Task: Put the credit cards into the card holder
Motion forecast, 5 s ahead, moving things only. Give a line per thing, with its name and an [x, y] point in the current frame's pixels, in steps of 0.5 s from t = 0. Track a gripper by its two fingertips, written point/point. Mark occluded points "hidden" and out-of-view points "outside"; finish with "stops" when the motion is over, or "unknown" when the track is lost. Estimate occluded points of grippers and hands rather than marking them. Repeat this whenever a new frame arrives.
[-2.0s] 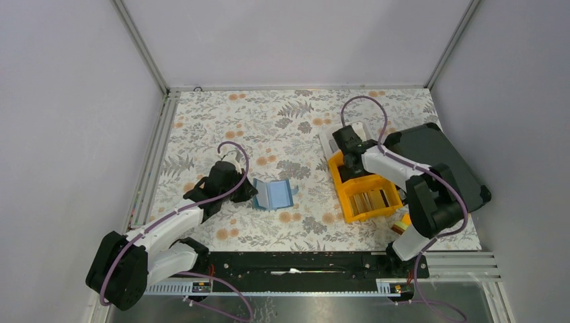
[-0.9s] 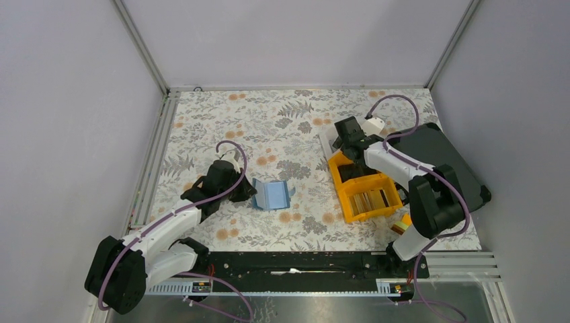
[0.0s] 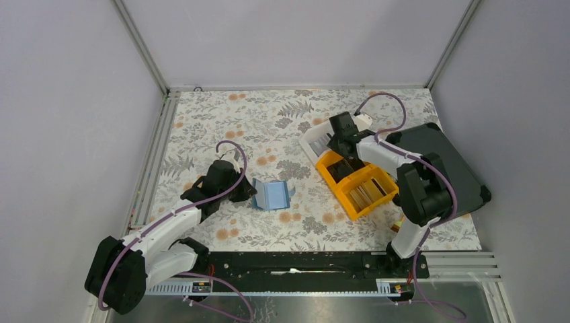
blue card holder: [272, 195] [271, 196] [271, 197] [272, 197] [272, 197] [272, 197] [272, 201] [272, 208] [273, 217] [274, 222] [274, 223]
yellow two-compartment bin: [357, 179] [350, 165] [344, 149] [343, 147] [342, 148] [342, 148] [337, 154] [330, 162] [329, 165] stops
white card bin: [324, 140] [309, 147] [293, 154] [292, 156] [292, 156] [292, 156] [287, 163] [281, 173] [281, 179] [280, 183] [282, 184]
white card with black stripe: [321, 145] [306, 149] [292, 155] [291, 158] [291, 158] [291, 158] [286, 164] [281, 175] [280, 182] [280, 186] [282, 186]
silver credit card: hidden hidden [291, 161] [292, 163] [292, 163] [292, 163] [287, 170] [282, 181] [282, 187] stops
robot's left gripper: [255, 191]/[255, 191] [254, 192]/[255, 191] [253, 193]/[255, 193] [240, 189]/[261, 185] [258, 137]/[281, 135] [264, 135]/[284, 136] [273, 147]/[279, 147] [264, 162]/[269, 161] [260, 174]/[269, 169] [259, 145]/[283, 144] [266, 150]/[289, 156]
robot's right gripper: [334, 146]/[342, 151] [309, 145]/[317, 146] [304, 147]/[311, 147] [305, 149]/[324, 148] [322, 162]/[343, 166] [321, 168]/[338, 174] [317, 167]/[334, 172] [314, 167]/[328, 172] [329, 162]/[349, 167] [334, 163]/[352, 167] [329, 165]/[342, 165]

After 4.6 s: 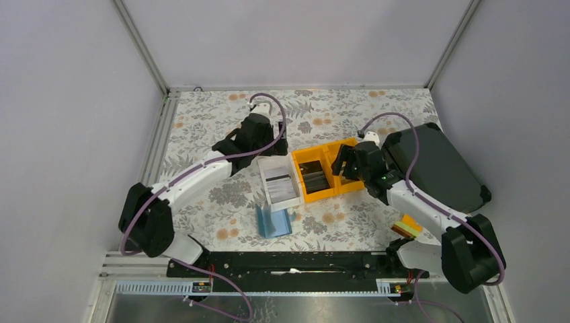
yellow two-compartment bin: [329, 170] [326, 167] [323, 165] [321, 155] [322, 152] [324, 149] [322, 145] [318, 141] [315, 139] stops
white card bin: [280, 183] [282, 184] [284, 186] [288, 186] [291, 186] [294, 186] [296, 185] [298, 181] stops
white card with black stripe: [280, 186] [282, 186] [284, 187] [287, 186] [290, 187] [293, 189] hidden hidden hidden hidden hidden
silver credit card: [281, 191] [284, 191] [287, 192] [291, 190] [295, 191] [298, 191] hidden hidden hidden hidden hidden
robot's left gripper: [262, 144]/[286, 145] [267, 150]/[289, 157] [270, 160]/[285, 164] [268, 165]/[285, 169] [267, 167]/[279, 170] [271, 174]/[276, 175] [273, 175]/[277, 176] [274, 175]/[277, 175] [271, 173]/[274, 173] stops
robot's right gripper: [332, 165]/[350, 168] [329, 165]/[340, 165] [327, 159]/[333, 158] [319, 140]/[337, 138] [318, 150]/[330, 154] [300, 178]/[306, 183] [294, 185]/[302, 190] [286, 181]/[294, 186] [284, 181]/[287, 182] stops

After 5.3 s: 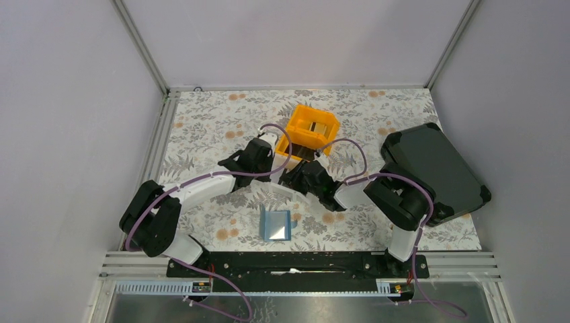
white card with black stripe: hidden hidden hidden hidden hidden hidden [291, 178] [299, 174] [300, 164] [297, 163] [295, 165]
robot's left gripper: [267, 172]/[270, 173] [265, 172]/[268, 172] [266, 172]/[269, 173] [267, 172]/[269, 173] [266, 172]/[269, 173] [266, 174]/[269, 175] [259, 167]/[274, 171] [268, 160]/[290, 164] [278, 158]/[297, 161] [284, 159]/[296, 162] [292, 159]/[293, 159]
robot's right gripper: [280, 178]/[284, 180] [280, 177]/[281, 178] [277, 175]/[279, 177] [271, 174]/[275, 177] [273, 176]/[275, 177] [284, 181]/[285, 181] [292, 182]/[293, 182] [302, 176]/[302, 176] [302, 165]/[302, 165] stops

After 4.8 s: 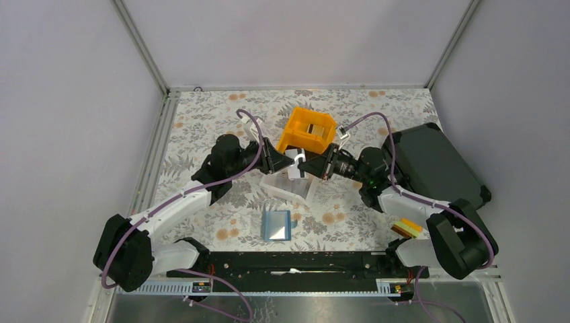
white card with black stripe: [296, 164] [294, 166] [290, 168] [287, 163] [284, 166] [283, 167] stops
robot's left gripper: [292, 159]/[293, 160] [290, 161]/[291, 162] [286, 164]/[287, 164] [283, 159]/[284, 159] [279, 164]/[280, 164] stops
robot's right gripper: [298, 165]/[298, 165] [297, 166]/[297, 166] [294, 168]/[294, 168] [295, 169]/[297, 168] [299, 168]/[305, 167] [294, 172]/[297, 171] [289, 175]/[292, 174] [289, 175]/[291, 175] [287, 174]/[288, 174] [289, 172]/[292, 171] [293, 173]/[295, 173]

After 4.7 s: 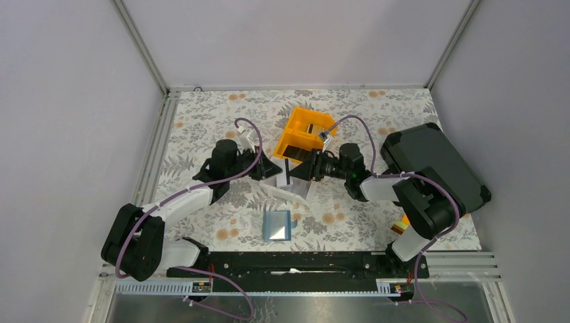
white card with black stripe: [282, 172] [282, 171] [282, 170] [282, 169] [282, 169] [283, 170] [285, 171] [288, 182] stops
silver credit card: hidden hidden hidden hidden hidden hidden [289, 170] [292, 170] [297, 166] [301, 162] [297, 160]
robot's left gripper: [281, 169]/[281, 169] [280, 166]/[281, 166] [279, 166]/[280, 166] [280, 166]/[280, 166] [280, 166]/[281, 166] [279, 165]/[280, 165] [282, 166]/[283, 166] [279, 167]/[284, 168] [271, 161]/[284, 164] [269, 153]/[284, 157] [274, 151]/[286, 154]
robot's right gripper: [289, 172]/[293, 172] [293, 174]/[295, 174] [292, 177]/[294, 176] [291, 180]/[292, 180] [290, 178]/[291, 178] [291, 178]/[291, 178] [295, 179]/[295, 179] [300, 180]/[300, 180] [304, 177]/[304, 177] [309, 173]/[309, 173] [307, 172]/[307, 172]

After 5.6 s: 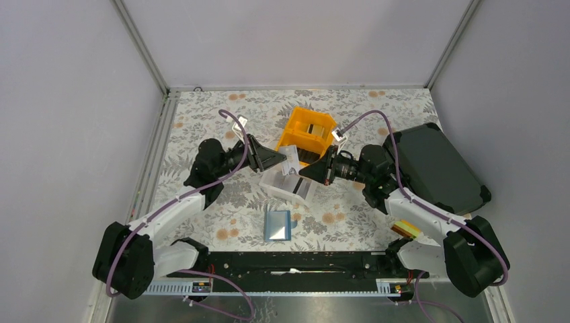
silver credit card: [290, 160] [291, 164] [292, 169] [293, 176] [294, 193] [295, 210] [293, 220] [289, 224] [286, 224] [284, 220] [280, 216]
robot's left gripper: [284, 155]/[286, 156] [286, 159]/[286, 159] [286, 164]/[286, 165] [283, 174]/[285, 175] [267, 191]/[284, 194] [262, 214]/[275, 213] [265, 215]/[266, 214] [264, 214]/[265, 214] [262, 216]/[263, 216] [258, 219]/[267, 218] [254, 220]/[274, 216]
robot's right gripper: [299, 171]/[299, 171] [296, 172]/[299, 168] [294, 167]/[294, 167] [298, 171]/[298, 171] [303, 182]/[303, 182] [298, 211]/[298, 211] [298, 218]/[298, 218] [298, 218]/[298, 218] [294, 215]/[294, 215] [291, 215]/[291, 215] [288, 214]/[288, 214]

